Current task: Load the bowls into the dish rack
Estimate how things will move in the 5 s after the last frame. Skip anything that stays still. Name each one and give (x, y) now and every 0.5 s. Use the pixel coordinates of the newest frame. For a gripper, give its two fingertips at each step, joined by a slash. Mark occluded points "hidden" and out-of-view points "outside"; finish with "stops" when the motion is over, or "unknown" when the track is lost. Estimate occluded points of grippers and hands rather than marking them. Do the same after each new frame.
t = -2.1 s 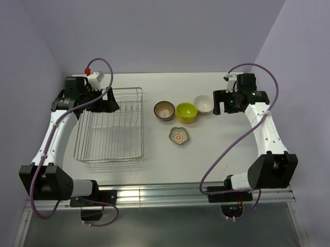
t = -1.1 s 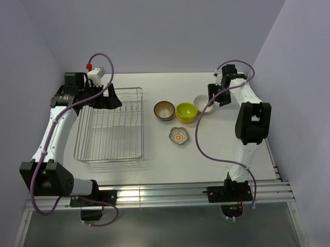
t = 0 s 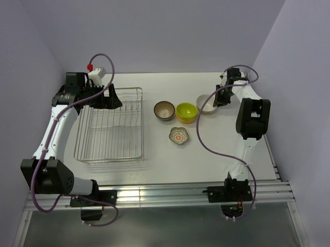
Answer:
white and beige bowl: (207, 104) (212, 104) (210, 80) (183, 82) (161, 95) (158, 97) (157, 98) (155, 100) (153, 101) stops
robot's left gripper: (107, 103)/(122, 104) (107, 100)/(122, 101) (111, 86)/(124, 87) (116, 84)/(123, 83) (134, 101)/(137, 97) (142, 102)/(143, 99) (144, 103)/(146, 99) (143, 103)/(146, 98) (144, 104)/(147, 99) (145, 107)/(148, 102) (145, 106)/(148, 101)
robot's right gripper: (214, 106)/(216, 107) (220, 107)/(220, 107) (221, 76)/(222, 76) (184, 81)/(185, 81) (165, 92)/(165, 92) (161, 94)/(162, 94) (161, 94)/(161, 94) (159, 96)/(159, 96) (157, 98)/(157, 97) stops

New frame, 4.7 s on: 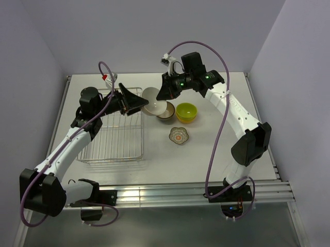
white and beige bowl: (153, 101) (153, 102) (151, 103) (140, 107) (122, 113) (105, 109) (99, 97) (94, 91) (95, 92) (100, 96) (103, 99)
robot's left gripper: (145, 106)/(148, 101) (145, 106)/(148, 102) (143, 109)/(146, 104) (134, 112)/(139, 105) (110, 117)/(118, 111) (98, 115)/(108, 112) (90, 98)/(101, 103) (87, 88)/(96, 97) (88, 93)/(93, 106) (95, 90)/(97, 104) (98, 94)/(100, 107)
robot's right gripper: (157, 98)/(157, 98) (157, 98)/(157, 98) (154, 100)/(159, 97) (152, 101)/(161, 95) (152, 100)/(162, 94) (153, 100)/(163, 94) (155, 99)/(165, 94) (162, 94)/(172, 90) (164, 94)/(174, 90) stops

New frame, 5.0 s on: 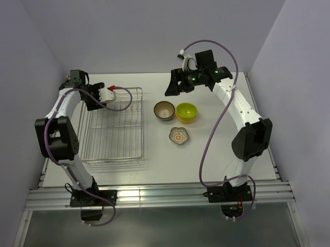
robot's left gripper: (98, 94)/(100, 107) (99, 92)/(100, 105) (101, 92)/(102, 105) (103, 95)/(103, 108) (103, 94)/(103, 109) (100, 92)/(101, 108) (106, 82)/(113, 98) (112, 92)/(121, 104) (112, 94)/(121, 106) (113, 95)/(121, 108) (114, 96)/(122, 109)
robot's right gripper: (165, 94)/(176, 91) (165, 96)/(175, 93) (165, 96)/(175, 93) (165, 96)/(175, 94) (165, 97)/(175, 95) (167, 99)/(177, 96) (174, 90)/(185, 83) (169, 100)/(177, 95) (166, 105)/(173, 100) (167, 110)/(173, 106) (168, 110)/(169, 109)

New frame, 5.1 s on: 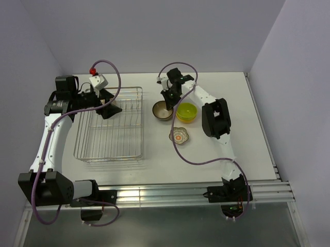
dark patterned bowl with tan interior: (163, 111) (160, 98) (166, 85) (162, 91) (157, 98) (154, 100) (155, 100) (155, 101) (155, 101) (154, 104) (140, 99)
robot's left gripper: (114, 96)/(122, 109) (113, 92)/(123, 102) (119, 87)/(127, 88) (134, 103)/(138, 96) (140, 103)/(143, 94) (143, 102)/(145, 93) (145, 105)/(149, 98) (145, 106)/(150, 99) (146, 106)/(150, 100) (145, 108)/(149, 103) (134, 107)/(139, 101)
robot's right gripper: (168, 109)/(169, 109) (165, 100)/(166, 100) (168, 83)/(169, 83) (163, 91)/(164, 91) (157, 98)/(158, 99) (154, 102)/(155, 102) (155, 102)/(156, 102) (156, 102)/(157, 102) (155, 102)/(156, 102) (152, 101)/(158, 101) (150, 102)/(160, 101)

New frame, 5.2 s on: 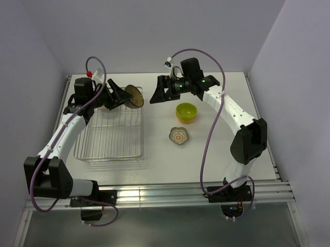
dark patterned bowl with tan interior: (133, 97) (121, 90) (117, 89) (118, 89) (124, 92) (127, 96) (129, 98) (129, 100) (129, 100) (128, 102) (126, 104)
robot's left gripper: (125, 101)/(132, 96) (111, 88)/(122, 88) (109, 85)/(119, 91) (112, 85)/(120, 94) (119, 90)/(124, 101) (121, 92)/(123, 104) (122, 93)/(124, 105) (123, 94)/(124, 106) (123, 95)/(123, 107) (123, 90)/(123, 107) (115, 66)/(128, 82)
robot's right gripper: (150, 102)/(161, 100) (151, 102)/(162, 100) (151, 101)/(162, 99) (151, 102)/(162, 99) (151, 103)/(163, 101) (151, 104)/(163, 102) (151, 105)/(163, 103) (151, 105)/(163, 103) (152, 105)/(163, 103) (155, 102)/(167, 100) (175, 92)/(188, 91)

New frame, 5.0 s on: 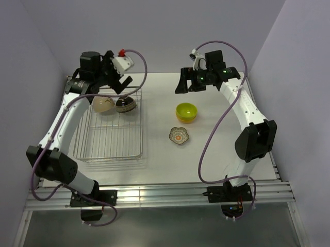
green bowl: (186, 112) (186, 112) (186, 112) (186, 112) (185, 112) (182, 106) (178, 93) (171, 83) (163, 87) (159, 92) (158, 93)
robot's left gripper: (115, 66)/(128, 82) (113, 83)/(129, 88) (112, 90)/(129, 92) (112, 92)/(129, 94) (112, 92)/(129, 94) (112, 91)/(129, 93) (122, 90)/(135, 91) (140, 93)/(147, 90) (147, 96)/(155, 92) (149, 98)/(156, 93) (150, 98)/(155, 94)
robot's right gripper: (175, 92)/(188, 91) (192, 102)/(202, 103) (194, 108)/(202, 108) (193, 111)/(199, 112) (195, 111)/(196, 111) (193, 109)/(194, 109) (187, 93)/(188, 93) (177, 84)/(177, 84) (171, 86)/(172, 86) (167, 89)/(167, 89) (167, 89)/(167, 89)

